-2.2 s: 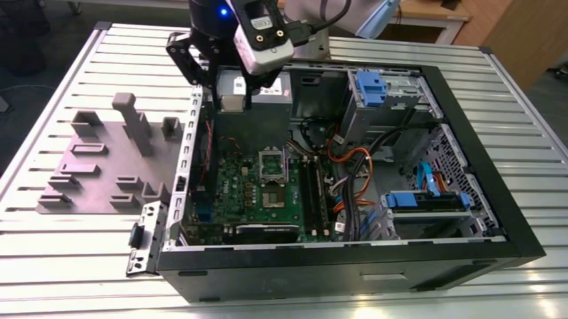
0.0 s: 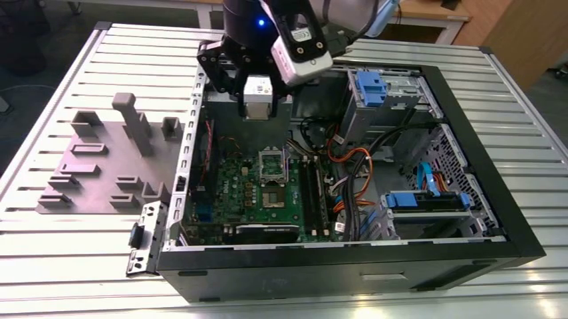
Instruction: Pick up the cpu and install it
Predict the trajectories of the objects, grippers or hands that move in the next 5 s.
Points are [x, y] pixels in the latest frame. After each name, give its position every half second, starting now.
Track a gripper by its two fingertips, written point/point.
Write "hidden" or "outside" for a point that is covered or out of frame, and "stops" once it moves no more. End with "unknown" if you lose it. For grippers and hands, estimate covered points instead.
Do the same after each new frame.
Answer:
square silver CPU: [257, 111] [263, 111] [269, 112] [275, 112] [281, 112] [289, 114] [294, 119] [295, 121] stops
gripper: [274, 116]/[247, 115] [276, 116]/[249, 115] [278, 117]/[251, 115] [285, 117]/[258, 115] [298, 118]/[271, 116] [305, 119]/[279, 117] [310, 123]/[284, 122] [312, 126]/[285, 125] stops

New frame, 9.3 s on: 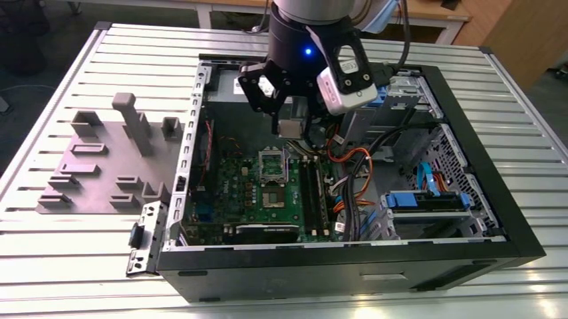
square silver CPU: [290, 129] [290, 130] [289, 131] [289, 131] [288, 132] [286, 136] [284, 140] [283, 148] [283, 156] [282, 163] [282, 167]
gripper: [306, 134]/[280, 132] [306, 134]/[279, 132] [306, 134]/[279, 132] [306, 134]/[279, 132] [305, 136]/[279, 136] [303, 140]/[278, 140] [299, 144]/[274, 144] [299, 153]/[274, 153] [299, 159]/[274, 159] [298, 166]/[273, 166] [298, 171]/[273, 171]

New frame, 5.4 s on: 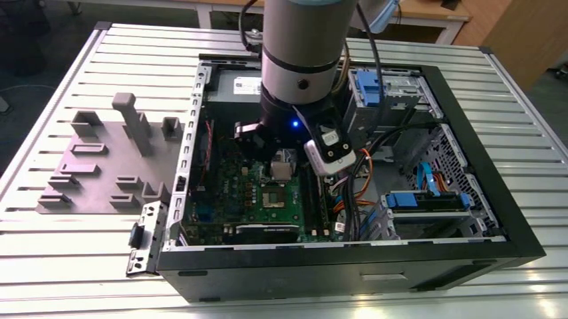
square silver CPU: [281, 171] [280, 174] [280, 178] [279, 180] [279, 182] [279, 184] [279, 186] [279, 188] [278, 191] stops
gripper: [297, 174]/[273, 174] [297, 177]/[273, 177] [296, 180]/[273, 180] [296, 183]/[272, 184] [296, 186]/[272, 186] [295, 189]/[272, 189] [295, 191]/[272, 191] [295, 191]/[272, 191] [294, 193]/[272, 194] [292, 195]/[270, 196] [291, 197]/[270, 198]

